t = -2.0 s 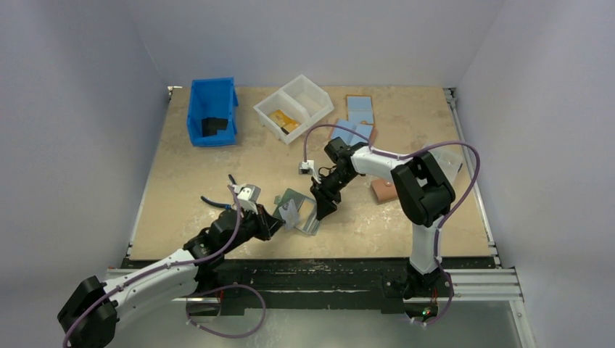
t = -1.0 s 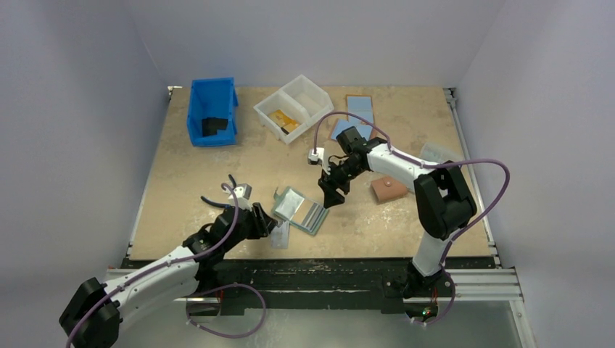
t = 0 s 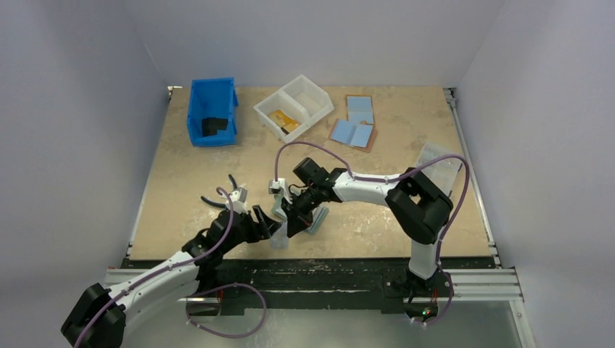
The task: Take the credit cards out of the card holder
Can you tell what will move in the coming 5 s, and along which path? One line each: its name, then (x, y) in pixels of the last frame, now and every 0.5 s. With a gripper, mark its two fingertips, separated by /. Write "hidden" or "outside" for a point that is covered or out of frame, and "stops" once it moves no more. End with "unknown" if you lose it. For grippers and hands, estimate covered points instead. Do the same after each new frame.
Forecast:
robot's left gripper: (265, 226)/(279, 224) (270, 228)/(280, 225) (271, 229)/(280, 226) (263, 230)/(275, 227) (263, 224)/(270, 223) (270, 225)/(277, 224) (278, 232)/(281, 232) (280, 236)/(283, 235) (280, 239)/(282, 239) (273, 234)/(278, 233) (261, 217)/(275, 213)
robot's right gripper: (288, 235)/(288, 235) (285, 236)/(286, 236) (285, 235)/(285, 235) (292, 239)/(292, 239) (302, 252)/(294, 239) (300, 264)/(289, 249) (296, 262)/(285, 248) (296, 265)/(285, 252) (291, 260)/(287, 255) (286, 256)/(285, 255) (290, 225)/(290, 224)

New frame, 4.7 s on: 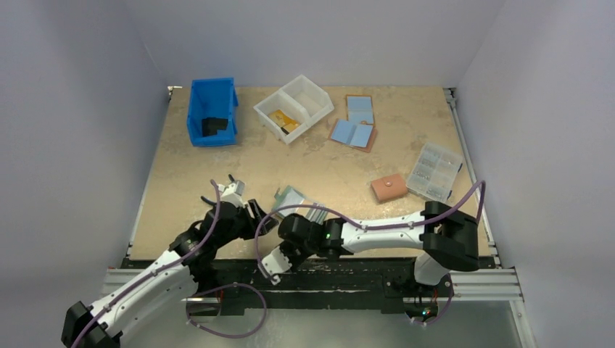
silver credit card: hidden hidden (316, 203) (318, 204) (316, 203) (315, 186) (316, 175) (319, 166) (323, 157) (322, 100) (313, 92)
robot's left gripper: (265, 224)/(277, 221) (264, 214)/(278, 211) (285, 202)/(297, 206) (301, 199)/(308, 209) (312, 205)/(313, 206) (314, 191)/(315, 192) (315, 179)/(316, 180) (321, 182)/(322, 183) (310, 171)/(327, 195) (267, 151)/(292, 164) (252, 151)/(280, 162)
robot's right gripper: (285, 250)/(285, 249) (297, 212)/(297, 211) (315, 193)/(315, 192) (315, 199)/(314, 198) (318, 206)/(314, 193) (338, 179)/(338, 157) (332, 160)/(336, 161) (319, 171)/(320, 173) (324, 161)/(324, 161) (323, 100)/(323, 100) (314, 92)/(314, 92)

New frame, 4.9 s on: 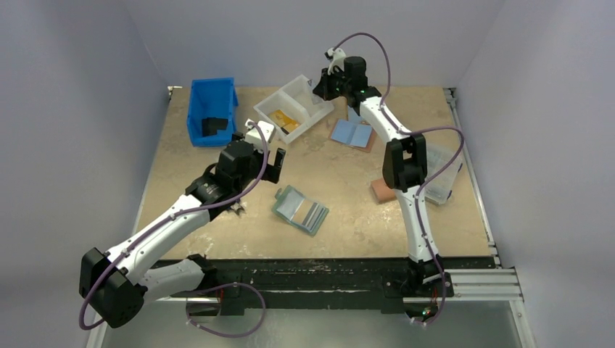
silver credit card: (313, 91) (312, 98) (309, 106) stops
robot's left gripper: (253, 150)/(281, 162) (251, 151)/(279, 162) (252, 152)/(280, 163) (279, 169)/(301, 180) (296, 209)/(317, 217) (285, 206)/(311, 214) (282, 204)/(308, 211) (297, 211)/(318, 220) (300, 208)/(316, 216) stops
robot's right gripper: (314, 91)/(315, 91) (311, 102)/(314, 100) (315, 99)/(323, 96) (326, 142)/(334, 121) (348, 193)/(355, 169) (352, 191)/(360, 166) stops

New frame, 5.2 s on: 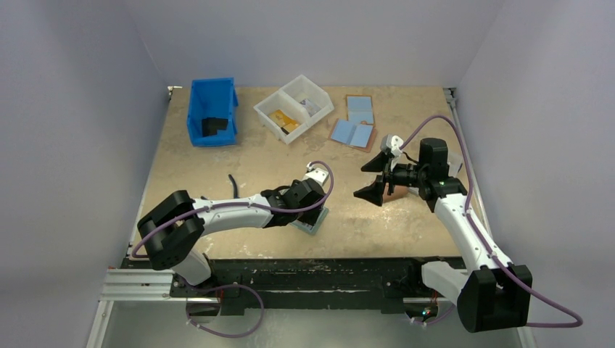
robot's left gripper: (301, 206)/(315, 213) (300, 206)/(313, 213) (301, 207)/(315, 214) (301, 207)/(314, 213) (298, 206)/(309, 212) (293, 203)/(304, 208) (291, 202)/(299, 205) (290, 201)/(296, 203) (286, 201)/(291, 203) (285, 204)/(286, 204) (302, 203)/(303, 203)
robot's right gripper: (354, 192)/(361, 169) (354, 192)/(361, 169) (354, 193)/(361, 169) (354, 193)/(361, 169) (354, 193)/(361, 170) (354, 194)/(361, 170) (354, 194)/(361, 171) (354, 194)/(361, 171) (354, 194)/(361, 171) (351, 197)/(356, 176) (330, 203)/(331, 194)

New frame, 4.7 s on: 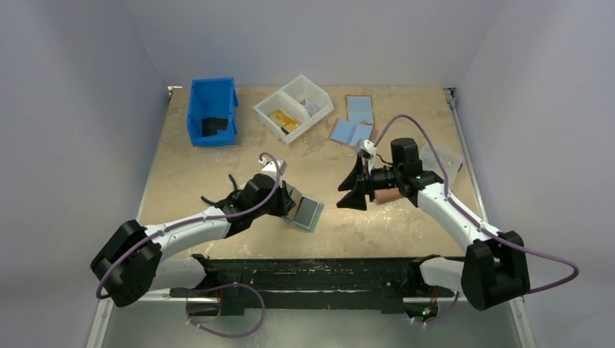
green card holder: (301, 209) (307, 203) (311, 199) (313, 199) (315, 199) (315, 199) (314, 199) (313, 200) (311, 202) (310, 204) (313, 207)
gold credit card: (294, 203) (304, 202) (310, 200) (312, 200) (314, 199) (314, 200) (313, 201) (312, 202) (310, 204) stops
robot's left gripper: (293, 203)/(294, 203) (306, 202)/(307, 202) (308, 198)/(309, 198) (312, 198)/(312, 198) (313, 198)/(313, 198) (310, 198)/(312, 198) (307, 198)/(308, 198) (305, 198)/(306, 198) (304, 200)/(304, 200) (301, 202)/(301, 202) (291, 201)/(295, 201)
robot's right gripper: (337, 203)/(338, 188) (326, 203)/(327, 199) (319, 207)/(320, 204) (319, 206)/(319, 204) (319, 206)/(319, 205) (319, 206)/(319, 206) (319, 207)/(319, 207) (318, 207)/(318, 207) (317, 208)/(317, 208) (315, 210)/(315, 210) (318, 215)/(318, 215)

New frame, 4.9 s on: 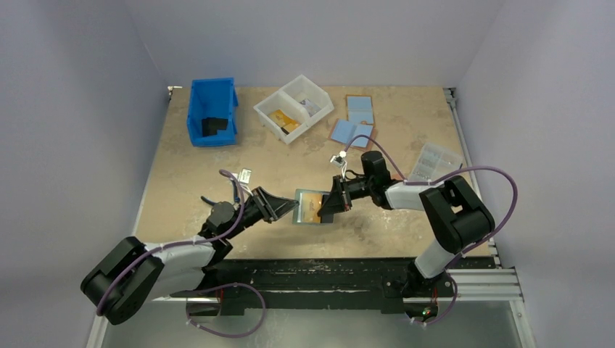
green card holder: (313, 207) (314, 209) (314, 210) (315, 210) (316, 210) (316, 210) (316, 216) (314, 220) (312, 220) stops
gold credit card: (311, 208) (311, 210) (311, 211) (312, 211) (313, 211) (313, 211) (313, 215) (312, 218) (311, 217) (317, 214) (326, 201)
robot's left gripper: (296, 201)/(297, 201) (279, 204)/(290, 206) (290, 212)/(298, 214) (298, 212)/(301, 214) (301, 212)/(303, 213) (302, 213)/(303, 213) (298, 217)/(298, 217) (294, 223)/(295, 223) (292, 223)/(292, 223) (289, 224)/(290, 223) (278, 220)/(284, 219)
robot's right gripper: (317, 213)/(317, 213) (318, 213)/(318, 213) (319, 215)/(319, 215) (319, 215)/(319, 215) (319, 216)/(319, 216) (319, 215)/(319, 215) (319, 218)/(319, 217) (319, 220)/(319, 220) (318, 220)/(318, 220) (321, 218)/(321, 218) (331, 205)/(331, 205)

